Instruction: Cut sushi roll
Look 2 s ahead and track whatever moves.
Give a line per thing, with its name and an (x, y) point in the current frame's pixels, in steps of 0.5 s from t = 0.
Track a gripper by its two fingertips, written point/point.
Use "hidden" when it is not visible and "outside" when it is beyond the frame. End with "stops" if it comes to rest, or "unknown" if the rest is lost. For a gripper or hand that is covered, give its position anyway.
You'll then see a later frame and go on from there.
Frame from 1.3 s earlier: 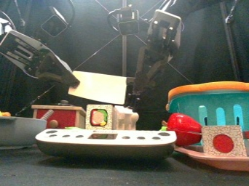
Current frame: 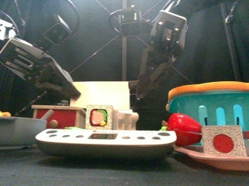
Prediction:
toy cleaver with cream blade: (104, 95) (104, 100) (104, 104) (104, 109) (103, 113)
left gripper: (79, 96)/(76, 94) (78, 102)/(76, 100) (77, 107)/(75, 104) (76, 111)/(73, 108) (74, 115)/(72, 112)
right gripper: (140, 96)/(142, 96) (140, 101)/(142, 100) (140, 106)/(143, 105) (141, 111)/(144, 110) (142, 116)/(144, 114)

